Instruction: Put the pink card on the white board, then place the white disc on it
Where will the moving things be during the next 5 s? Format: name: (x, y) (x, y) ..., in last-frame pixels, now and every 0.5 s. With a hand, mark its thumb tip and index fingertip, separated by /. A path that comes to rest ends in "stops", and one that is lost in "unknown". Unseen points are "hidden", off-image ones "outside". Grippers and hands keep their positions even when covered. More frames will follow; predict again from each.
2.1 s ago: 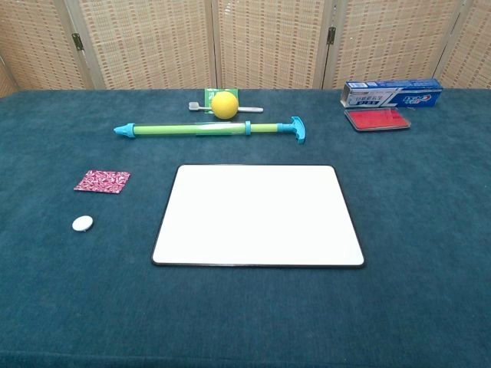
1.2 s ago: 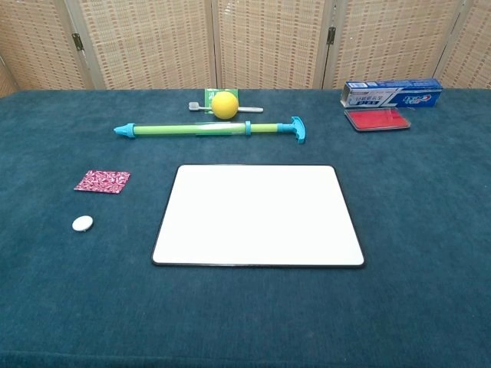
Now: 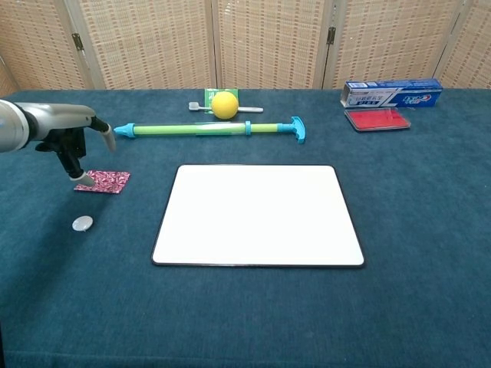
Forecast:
pink patterned card: (102, 182) (102, 182) (102, 182) (102, 182) (101, 183) (100, 183) (104, 177) (142, 165) (213, 185) (240, 201) (246, 207)
robot hand: (94, 184)/(113, 150) (96, 190)/(115, 157) (95, 195)/(112, 163) (98, 198)/(114, 171) (100, 197)/(114, 173) (100, 196)/(112, 173) (103, 190)/(117, 167) (141, 180)/(155, 154) (213, 200)/(228, 170) (237, 213)/(253, 182) (215, 212)/(239, 169)

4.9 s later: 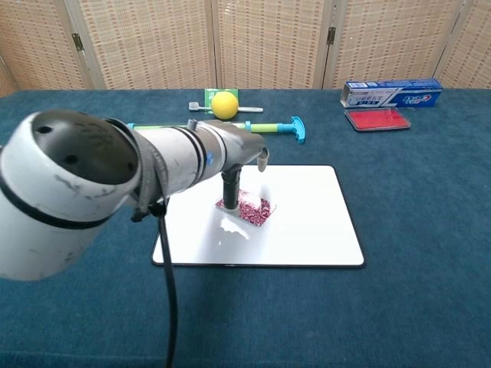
white disc: hidden (82, 223) (82, 223) (82, 223) (82, 223) (82, 223) (81, 222) (87, 215) (154, 194) (207, 188) (246, 193)
robot hand: (238, 215)/(261, 170) (138, 210)/(162, 171) (90, 234)/(110, 199) (89, 237)/(105, 206) (81, 235)/(95, 210) (77, 238)/(87, 215) (81, 237)/(87, 215) (87, 230)/(92, 208) (153, 209)/(160, 186) (205, 203)/(212, 181) (244, 207)/(251, 187)

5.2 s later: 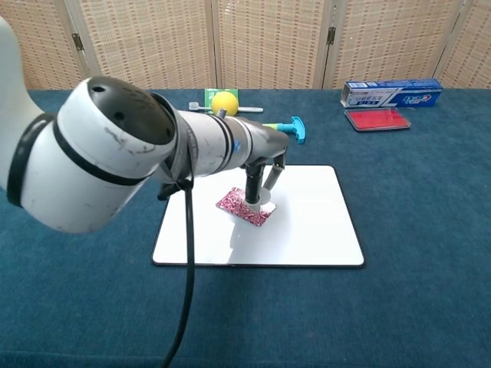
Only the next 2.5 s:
robot hand: (259, 210)/(265, 190) (257, 208)/(264, 189) (251, 205)/(259, 188) (252, 200)/(260, 184) (165, 174)/(192, 133) outside

